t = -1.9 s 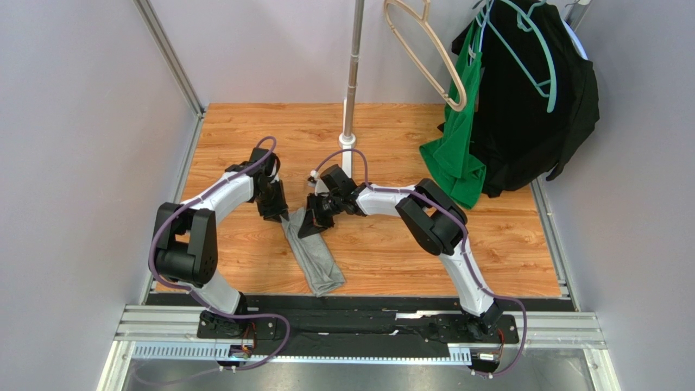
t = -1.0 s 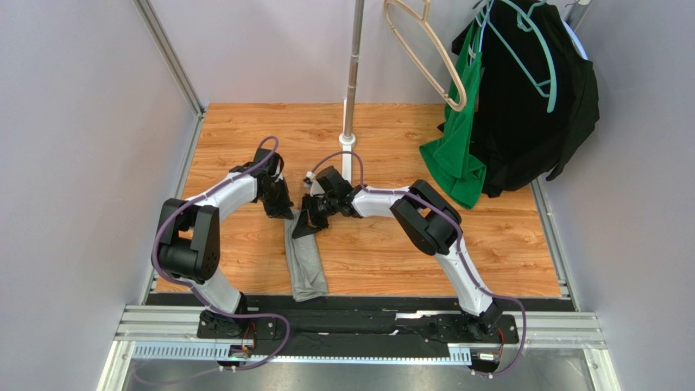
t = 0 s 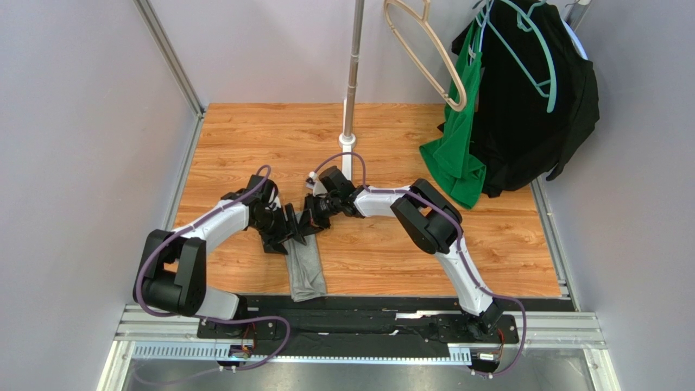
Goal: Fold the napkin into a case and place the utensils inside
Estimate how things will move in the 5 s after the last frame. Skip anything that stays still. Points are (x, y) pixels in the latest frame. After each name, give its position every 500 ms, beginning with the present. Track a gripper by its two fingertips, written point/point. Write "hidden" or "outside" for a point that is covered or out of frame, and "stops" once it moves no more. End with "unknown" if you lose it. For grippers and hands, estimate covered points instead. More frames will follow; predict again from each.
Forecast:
grey cloth napkin: (305, 255) (305, 255) (304, 256) (285, 261) (286, 243) (287, 232) (287, 238) (299, 243) (316, 239) stops
robot's left gripper: (288, 252)/(305, 243) (282, 254)/(300, 246) (294, 250)/(294, 250) (270, 237)/(270, 237) (271, 212)/(271, 212) (293, 211)/(293, 211) (291, 209)/(291, 209) (306, 226)/(306, 226) (324, 230)/(324, 230) (318, 229)/(318, 229) (313, 228)/(316, 228)
robot's right gripper: (296, 235)/(296, 235) (296, 235)/(296, 235) (295, 235)/(295, 235) (300, 213)/(307, 215) (329, 233)/(336, 234) (360, 232)/(366, 235) (346, 223)/(353, 226) (340, 214)/(353, 216) (346, 220)/(361, 222) (334, 220)/(346, 222) (321, 230)/(324, 230)

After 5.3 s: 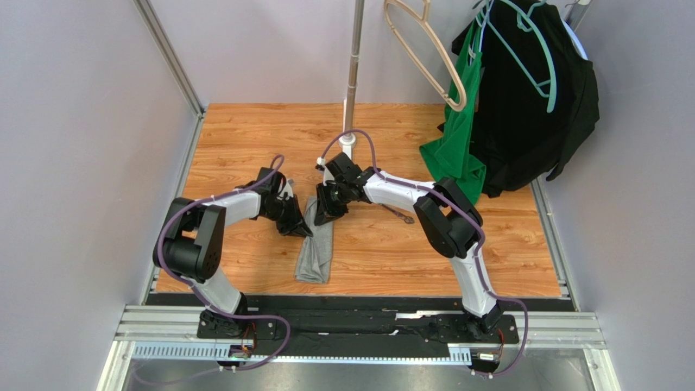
grey cloth napkin: (316, 242) (319, 241) (319, 242) (320, 243) (320, 243) (317, 244) (300, 251) (295, 240) (299, 245) (305, 248) (308, 247)
robot's left gripper: (312, 235)/(312, 235) (310, 238)/(310, 238) (303, 243)/(309, 235) (270, 234)/(280, 226) (261, 237)/(271, 229) (258, 237)/(268, 229) (257, 238)/(262, 235) (265, 242)/(268, 240) (279, 245)/(280, 244) (290, 241)/(290, 241) (305, 235)/(305, 235)
robot's right gripper: (317, 223)/(319, 223) (322, 223)/(326, 221) (314, 230)/(318, 228) (303, 235)/(318, 226) (303, 243)/(318, 233) (309, 237)/(311, 235) (292, 240)/(292, 240) (282, 223)/(282, 223) (292, 237)/(292, 237) (300, 237)/(303, 240) (322, 229)/(332, 231)

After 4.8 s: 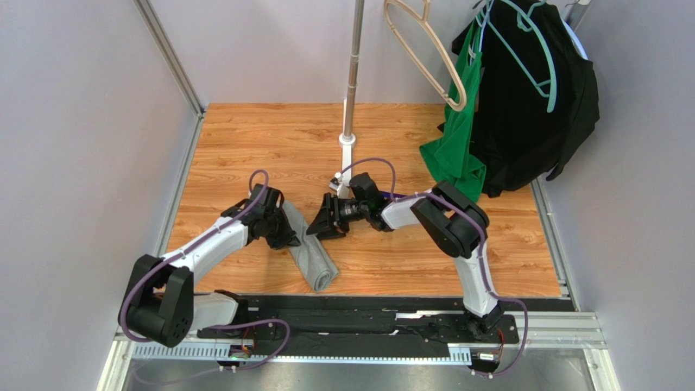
grey cloth napkin: (307, 247) (309, 247) (311, 245) (312, 236) (311, 235) (308, 226) (306, 220) stops
iridescent purple fork: hidden hidden hidden hidden hidden hidden (384, 205) (384, 205) (381, 207) (373, 221) hidden
robot's left gripper: (299, 243)/(299, 243) (305, 227)/(305, 227) (307, 228)/(307, 228) (300, 216)/(301, 216) (306, 226)/(306, 226) (304, 207)/(304, 207) (294, 188)/(300, 185) (326, 233)/(333, 232) (321, 235)/(329, 234) (305, 220)/(316, 212) (312, 226)/(321, 220)
robot's right gripper: (307, 231)/(315, 236) (317, 241)/(324, 240) (330, 266)/(332, 265) (333, 250)/(336, 248) (330, 266)/(333, 265) (296, 256)/(299, 256) (328, 205)/(343, 202) (379, 214)/(393, 207) (384, 211)/(386, 209) (378, 222)/(378, 222) (360, 229)/(360, 229)

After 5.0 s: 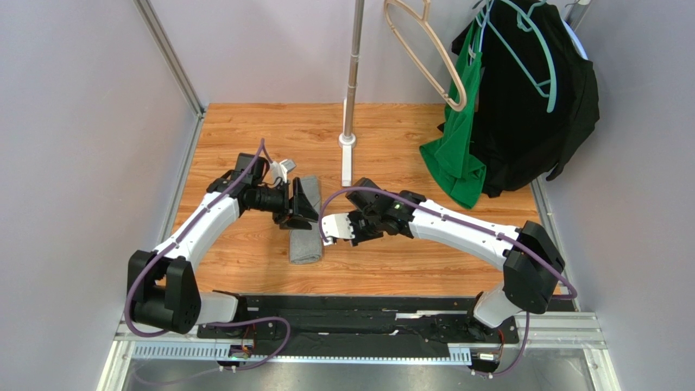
iridescent purple fork: hidden hidden (337, 245) (307, 241) (292, 247) (296, 247) (297, 246) (298, 244) (298, 240) (307, 237) (317, 248)
robot's left gripper: (312, 227)/(321, 220) (324, 242)/(331, 239) (319, 260)/(319, 260) (299, 268)/(299, 268) (290, 270)/(290, 270) (296, 269)/(296, 269) (297, 264)/(297, 264) (296, 263)/(296, 263) (296, 262)/(296, 262) (297, 256)/(308, 233) (302, 221)/(317, 208)
robot's right gripper: (360, 230)/(360, 230) (355, 234)/(355, 234) (350, 238)/(348, 207) (336, 201)/(360, 187) (317, 191)/(329, 189) (308, 213)/(317, 214) (298, 237)/(308, 244) (285, 239)/(292, 245) (290, 248)/(298, 251) (305, 245)/(305, 245) (315, 258)/(315, 258)

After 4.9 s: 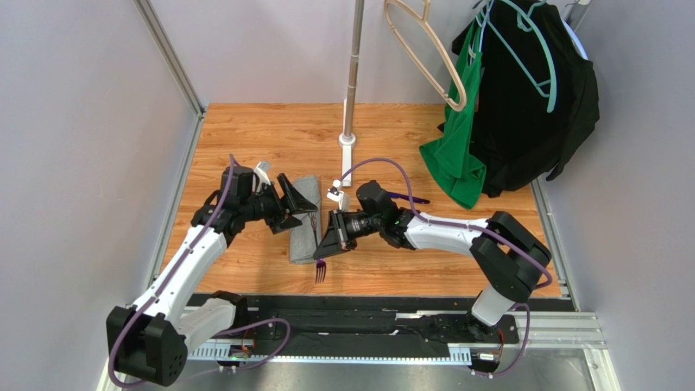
robot's left gripper: (301, 221)/(316, 208) (317, 218)/(320, 215) (315, 204)/(315, 204) (306, 191)/(312, 187) (300, 182)/(300, 182) (309, 177)/(309, 177) (314, 186)/(314, 186) stops

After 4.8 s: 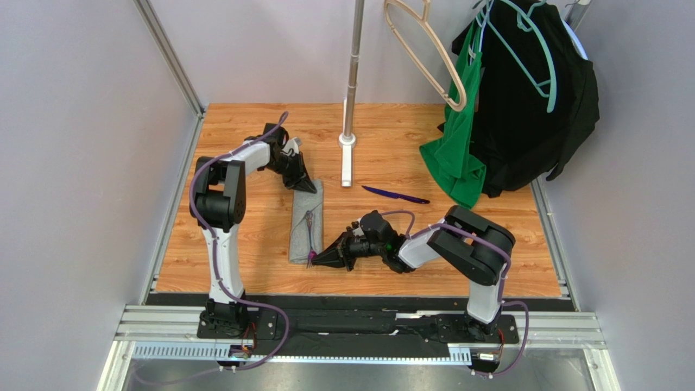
iridescent purple fork: (311, 240) (318, 234) (323, 235) (320, 241) (317, 241) (313, 234) (310, 223) (309, 217) stops
robot's left gripper: (317, 191)/(317, 191) (316, 191)/(316, 191) (315, 191)/(315, 191) (316, 191)/(316, 191) (316, 192)/(316, 192) (317, 193)/(317, 193) (317, 193)/(317, 193) (306, 186)/(313, 182) (286, 225)/(287, 225) (290, 236)/(290, 236) (289, 232)/(289, 232)
robot's right gripper: (311, 261)/(311, 261) (325, 266)/(325, 266) (329, 253)/(329, 253) (329, 268)/(329, 268) (321, 264)/(321, 264) (316, 251)/(316, 251) (310, 241)/(310, 241) (310, 239)/(310, 239) (309, 236)/(309, 236) (308, 234)/(308, 234) (310, 230)/(322, 247)

